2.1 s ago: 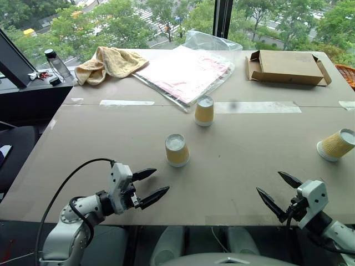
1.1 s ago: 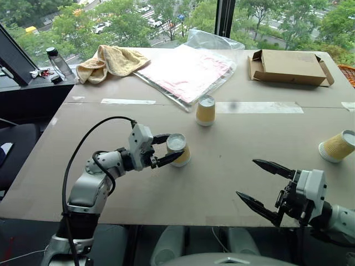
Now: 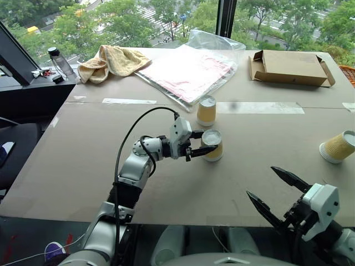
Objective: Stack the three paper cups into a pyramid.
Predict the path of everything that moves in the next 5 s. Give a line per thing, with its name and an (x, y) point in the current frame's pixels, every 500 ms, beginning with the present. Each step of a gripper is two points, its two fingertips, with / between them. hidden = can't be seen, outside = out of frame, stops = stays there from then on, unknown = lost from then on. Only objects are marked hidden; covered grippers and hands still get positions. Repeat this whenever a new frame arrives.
yellow paper cup: (212, 146) (213, 140) (215, 136) (215, 136) (215, 136) (215, 136) (211, 136) stops
yellow paper cup: (206, 111) (205, 111) (204, 111) (206, 111) (204, 110) (204, 110) (198, 110) (196, 109) (199, 107) (212, 99) (236, 119)
yellow paper cup: (338, 146) (337, 146) (336, 145) (339, 148) (337, 145) (337, 144) (334, 141) stops
left gripper: (208, 132)/(219, 146) (208, 125)/(220, 141) (209, 119)/(221, 136) (176, 122)/(190, 138) (164, 130)/(177, 147) (161, 126)/(174, 143) (157, 128)/(171, 144) (154, 131)/(169, 147) (153, 132)/(168, 148) (154, 132)/(168, 150) (161, 135)/(171, 157)
right gripper: (270, 166)/(246, 191) (272, 162)/(247, 185) (275, 156)/(248, 177) (266, 103)/(243, 121) (224, 118)/(208, 136) (219, 95)/(201, 110) (207, 88)/(192, 101) (202, 92)/(190, 104) (205, 92)/(193, 106) (218, 86)/(206, 100) (243, 109)/(229, 123)

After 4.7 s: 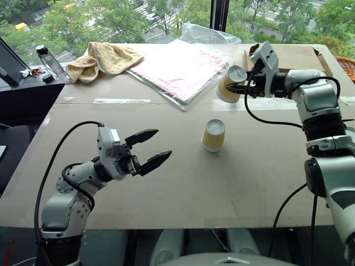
yellow paper cup: (231, 84) (239, 143) (237, 141) (235, 140) (235, 140) (236, 140) stops
yellow paper cup: (337, 142) (334, 140) (334, 140) (334, 140) (335, 140) (335, 141) (335, 142) (337, 142) (296, 120) (246, 111) (233, 116)
left gripper: (159, 130)/(172, 151) (163, 138)/(170, 161) (162, 139)/(169, 163) (162, 140)/(169, 163) (164, 140)/(171, 163) (174, 141)/(179, 165) (182, 143)/(187, 169) (182, 145)/(186, 171) (175, 140)/(181, 164) (162, 137)/(170, 158) (157, 136)/(164, 158)
right gripper: (239, 73)/(225, 87) (246, 132)/(232, 147) (244, 132)/(230, 144) (242, 131)/(228, 142) (245, 127)/(229, 142) (300, 125)/(283, 135) (351, 126)/(334, 129) (349, 127)/(333, 132) (308, 105)/(291, 115) (257, 94)/(240, 110) (249, 103)/(233, 120)

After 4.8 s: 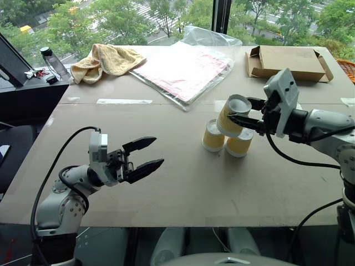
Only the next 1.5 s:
left gripper: (156, 138)/(164, 160) (157, 134)/(164, 155) (158, 129)/(163, 151) (159, 127)/(164, 149)
right gripper: (242, 98)/(226, 115) (260, 111)/(243, 128) (278, 124)/(260, 141) (293, 137)/(274, 156)

